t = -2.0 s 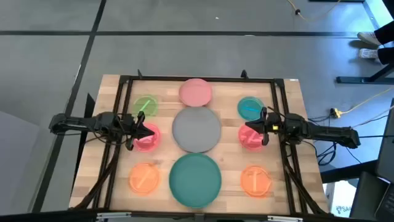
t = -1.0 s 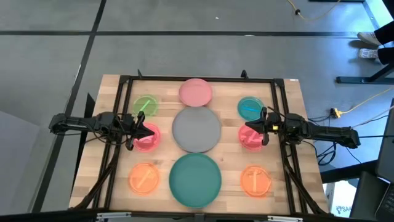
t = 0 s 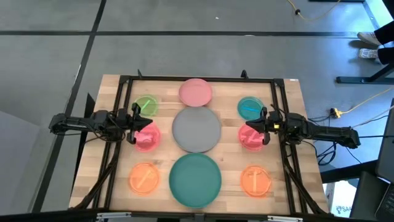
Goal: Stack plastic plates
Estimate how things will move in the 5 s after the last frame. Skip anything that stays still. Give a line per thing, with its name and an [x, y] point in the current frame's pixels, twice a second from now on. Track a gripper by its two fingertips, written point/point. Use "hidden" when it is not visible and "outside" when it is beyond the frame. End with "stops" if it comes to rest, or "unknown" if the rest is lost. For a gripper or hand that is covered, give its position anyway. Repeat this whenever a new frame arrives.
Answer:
large teal plate: [195, 180] [195, 180] [195, 180] [195, 180] [195, 180] [197, 181] [200, 183] [204, 186] [204, 179] [201, 153] [196, 123]
robot's left gripper: [152, 121]/[152, 121] [148, 116]/[148, 116] [147, 116]/[147, 116] [146, 115]/[146, 115] [146, 115]/[146, 115] [146, 111]/[146, 111] stops
robot's right gripper: [246, 123]/[246, 123] [244, 119]/[244, 119] [225, 133]/[225, 133] [211, 151]/[211, 151] [208, 158]/[208, 151] [210, 163]/[211, 155] [209, 165]/[210, 159] [208, 160]/[208, 160] [205, 157]/[205, 157] [204, 125]/[204, 125] [208, 102]/[208, 102]

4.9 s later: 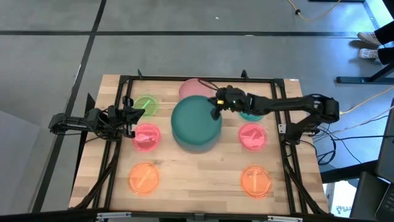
large teal plate: [196, 121] [197, 131] [197, 139] stops
opaque light pink plate: [196, 93] [196, 93] [196, 93] [196, 93] [196, 93] [196, 93] [197, 92] [201, 89] [193, 103] [193, 133] [196, 136]
robot's left gripper: [145, 110]/[145, 110] [145, 110]/[145, 110] [145, 110]/[145, 110] [145, 110]/[145, 110] [145, 110]/[145, 110] [146, 111]/[146, 111] [146, 111]/[146, 111] [146, 111]/[146, 111] [146, 113]/[146, 113] [151, 115]/[151, 115] [157, 117]/[157, 117]
robot's right gripper: [208, 101]/[208, 100] [206, 109]/[206, 109] [205, 117]/[205, 117] [205, 116]/[207, 111] [210, 106]/[211, 99] [209, 107]/[209, 101] [207, 106]/[207, 101] [208, 101]/[208, 101] [199, 122]/[199, 122] [206, 149]/[206, 149] [207, 151]/[207, 151]

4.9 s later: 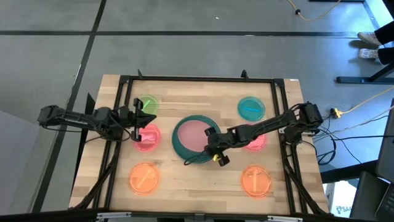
translucent pink plate: [252, 137] [252, 137] [252, 137] [252, 137] [252, 137] [250, 136] [247, 135] [241, 135] [226, 136] [203, 139] [201, 138]
robot's left gripper: [157, 116]/[157, 116] [157, 116]/[157, 116] [160, 120]/[160, 120] [172, 125]/[172, 125] [174, 121]/[174, 121] stops
robot's right gripper: [207, 151]/[207, 151] [208, 154]/[206, 149] [223, 161]/[221, 155] [239, 153]/[240, 147] [244, 151]/[246, 146] [246, 149]/[248, 145] [247, 146]/[247, 145] [241, 148]/[241, 148] [227, 147]/[227, 147] [210, 153]/[210, 152] [203, 149]/[203, 149]

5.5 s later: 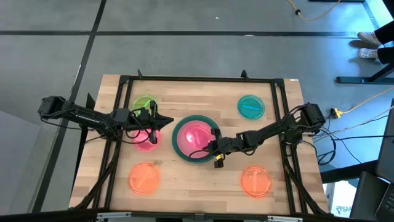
translucent blue plate: [251, 107] [251, 107] [251, 107] [251, 107] [251, 107] [251, 107] [251, 106] [249, 105] [239, 108] [220, 120] [205, 130]
robot's right gripper: [203, 149]/[203, 149] [203, 149]/[203, 149] [204, 151]/[204, 145] [220, 144]/[220, 138] [234, 129]/[236, 123] [242, 120]/[245, 115] [244, 117]/[247, 113] [245, 115]/[245, 115] [235, 117]/[235, 117] [220, 124]/[220, 124] [208, 143]/[208, 142]

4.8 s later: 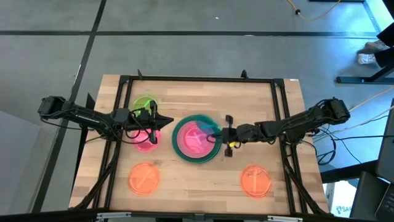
translucent blue plate: [209, 127] [199, 134] [199, 136] stops
translucent orange plate: [255, 181] [255, 181] [255, 181] [255, 181] [255, 181] [255, 181] [255, 181] [253, 181] [246, 180] [240, 180] [227, 163]
robot's right gripper: [212, 136]/[212, 136] [205, 148]/[205, 148] [205, 149]/[205, 149] [206, 150]/[205, 145] [223, 152]/[223, 146] [244, 167]/[244, 161] [250, 169]/[250, 164] [252, 170]/[253, 165] [251, 170]/[251, 167] [244, 165]/[244, 165] [228, 150]/[228, 150]

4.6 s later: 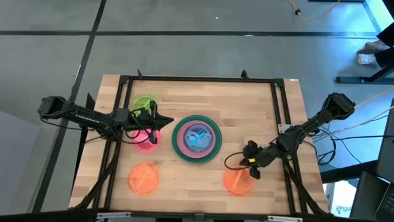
translucent orange plate: [238, 179] [224, 159] [209, 138] [201, 138] [198, 141] stops
robot's left gripper: [174, 119]/[174, 119] [174, 119]/[174, 119] [174, 119]/[174, 119] [174, 119]/[174, 119] [174, 119]/[174, 119] [174, 117]/[174, 117] [171, 134]/[171, 134] [174, 131]/[175, 133] [163, 141]/[164, 145] [158, 142]/[159, 146] [158, 142]/[158, 146]
robot's right gripper: [240, 164]/[240, 164] [226, 147]/[226, 147] [219, 125]/[219, 125] [210, 127]/[210, 127] [204, 133]/[206, 129] [206, 147]/[207, 140] stops

